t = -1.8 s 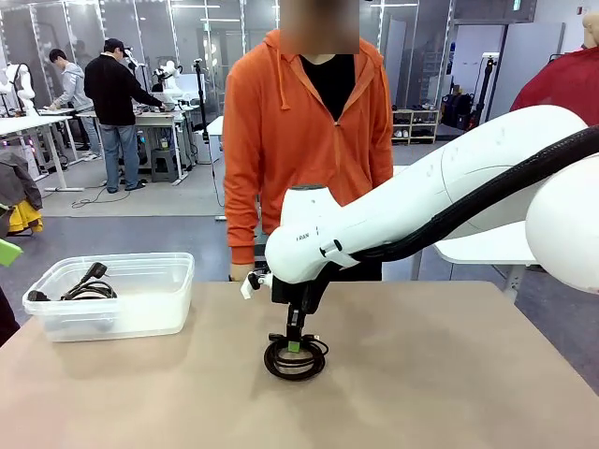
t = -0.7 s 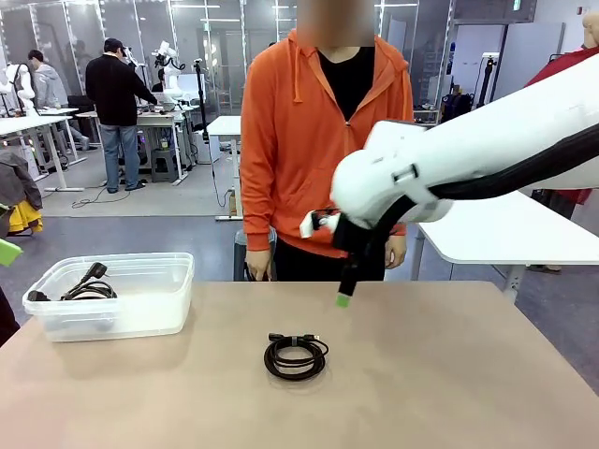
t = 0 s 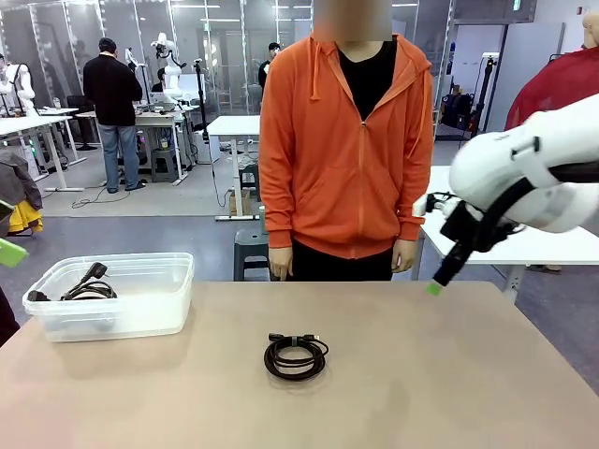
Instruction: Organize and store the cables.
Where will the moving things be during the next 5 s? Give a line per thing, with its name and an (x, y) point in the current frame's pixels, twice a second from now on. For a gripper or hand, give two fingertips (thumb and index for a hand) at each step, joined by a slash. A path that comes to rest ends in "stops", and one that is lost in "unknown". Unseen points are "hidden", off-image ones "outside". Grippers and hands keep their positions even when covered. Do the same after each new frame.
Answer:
coiled black USB cable with loose loop: (280, 278) (280, 276) (280, 276) (305, 268) (359, 247) (350, 246) (379, 284) (396, 317) (399, 329) stops
hand on the left: (291, 274)/(284, 280) (295, 274)/(288, 280) (295, 274)/(289, 280) (311, 263)/(309, 271) (351, 239)/(352, 252) (338, 241)/(342, 257) (287, 253)/(283, 261) (273, 253)/(267, 259) (273, 253)/(267, 259) (263, 262)/(256, 268) (255, 270)/(249, 276)
hand on the right: (393, 267)/(394, 272) (392, 268)/(393, 274) (391, 270)/(392, 276) (383, 262)/(385, 273) (370, 241)/(373, 261) (359, 249)/(363, 260) (392, 284)/(403, 292) (411, 315)/(427, 327) (422, 312)/(439, 326) (407, 279)/(416, 289) (383, 254)/(386, 260)
robot's left gripper: (14, 258)/(7, 215) (112, 233)/(110, 192) (199, 233)/(201, 197) (207, 237)/(207, 202) (208, 239)/(209, 203) (237, 259)/(239, 226) (279, 282)/(281, 253) (296, 303)/(298, 277) (298, 329)/(299, 304) (296, 338)/(297, 314) (289, 348)/(290, 324)
robot's right gripper: (445, 272)/(430, 291) (486, 289)/(468, 309) (502, 293)/(485, 313) (497, 295)/(480, 315) stops

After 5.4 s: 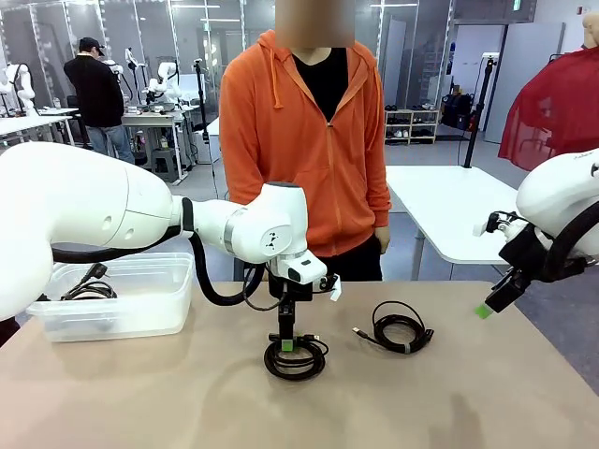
coiled black cable: (296, 357) (296, 357) (296, 356) (295, 353) (294, 352) (292, 331) (279, 297) (218, 269) (181, 260) (167, 255) (146, 245)
hand on the left: (256, 271)/(250, 277) (265, 268)/(259, 273) (275, 263)/(268, 268) (267, 260)/(260, 265) (247, 257)/(241, 263) (245, 259)/(240, 265) (252, 262)/(246, 268) stops
hand on the right: (376, 249)/(380, 254) (378, 257)/(379, 263) (376, 261)/(376, 266) (369, 257)/(370, 263) (345, 260)/(347, 266) (337, 261)/(340, 267) (340, 259)/(343, 265) (343, 260)/(346, 265) (345, 259)/(347, 265) (344, 259)/(346, 265) (339, 259)/(342, 265)
robot's left gripper: (288, 349)/(290, 325) (292, 351)/(294, 327) (292, 348)/(293, 336) (294, 341)/(294, 338) (294, 341)/(294, 337) (294, 329)/(294, 326) (287, 287)/(288, 284) (223, 257)/(225, 253) (183, 250)/(186, 246) (191, 251)/(194, 247) (155, 234)/(158, 231)

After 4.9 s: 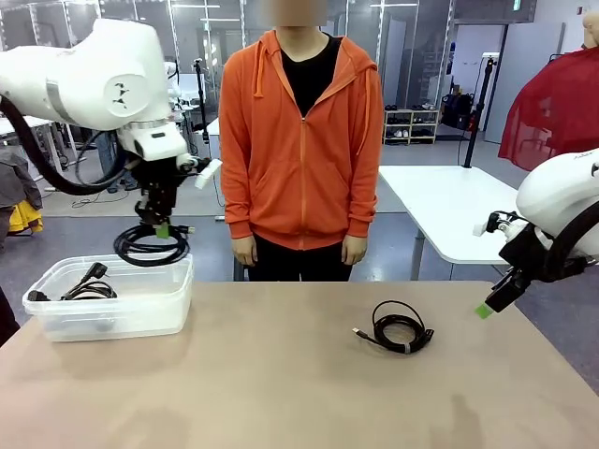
coiled black cable: (152, 245) (137, 247) (144, 255) (148, 266) (148, 272) (149, 281) (153, 291) (155, 297) stops
hand on the left: (256, 260)/(252, 266) (239, 262)/(235, 268) (241, 265)/(237, 270) (269, 267)/(264, 272) (264, 270)/(259, 276) (253, 272)/(249, 277) (244, 273)/(239, 278) (238, 274)/(234, 279) stops
hand on the right: (342, 259)/(344, 265) (331, 260)/(334, 266) (336, 264)/(339, 270) (359, 270)/(363, 275) (358, 271)/(361, 277) (345, 271)/(349, 277) (336, 271)/(340, 277) (331, 272)/(334, 277) stops
robot's left gripper: (164, 236)/(167, 232) (145, 237)/(148, 233) (152, 246)/(154, 243) (155, 258)/(157, 254) (154, 265)/(156, 262) (151, 272)/(158, 261) (149, 274)/(159, 258) stops

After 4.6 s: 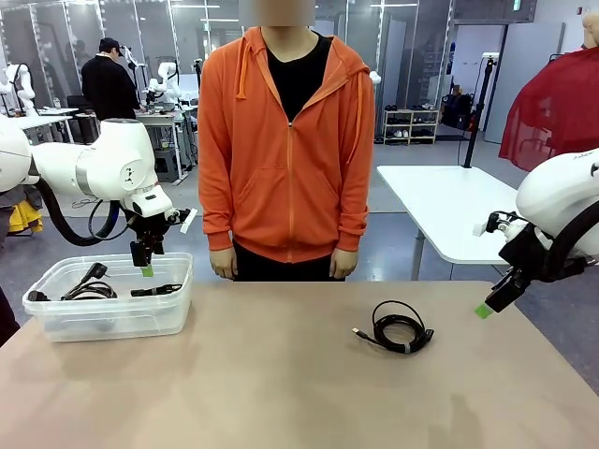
robot's left gripper: (148, 274)/(160, 253) (148, 274)/(160, 253) (148, 261)/(158, 240) (151, 258)/(154, 232) (124, 261)/(117, 233) (76, 254)/(60, 231) (58, 269)/(39, 244) stops
robot's right gripper: (497, 294)/(480, 314) (497, 294)/(480, 314) (483, 282)/(471, 308) (466, 282)/(460, 313) (468, 274)/(463, 306) (470, 276)/(464, 308) (470, 278)/(465, 309) (471, 279)/(465, 310) (457, 274)/(450, 303) (416, 260)/(411, 284) (397, 251)/(405, 277)

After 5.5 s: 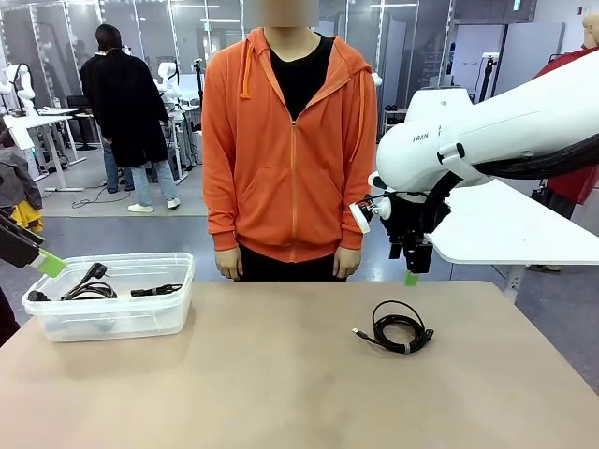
coiled black USB cable with loose loop: (399, 330) (399, 330) (399, 330) (399, 330) (399, 330) (399, 330) (399, 330) (399, 330) (399, 331) (399, 333) (384, 315)
robot's right gripper: (395, 258)/(409, 283) (394, 258)/(408, 283) (395, 259)/(408, 284) (401, 273)/(415, 299) (406, 299)/(420, 325) (404, 313)/(417, 340) (403, 329)/(415, 355) (405, 336)/(416, 362) (405, 350)/(411, 363) (407, 356)/(407, 356) (405, 346)/(406, 351)

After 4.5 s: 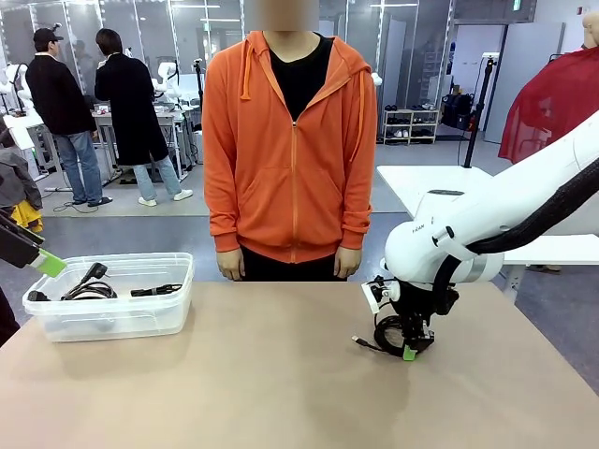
coiled black USB cable with loose loop: (399, 333) (384, 315) (370, 298) (351, 286) (315, 298) (278, 311) (275, 329) (273, 343) stops
robot's right gripper: (407, 356)/(407, 356) (405, 346)/(406, 351) (391, 305)/(393, 310) (354, 305)/(355, 309) (299, 315)/(300, 319) (280, 332)/(280, 337) (279, 351)/(279, 355) (278, 340)/(278, 367) (277, 337)/(277, 364) (286, 310)/(284, 338) (328, 285)/(327, 313)

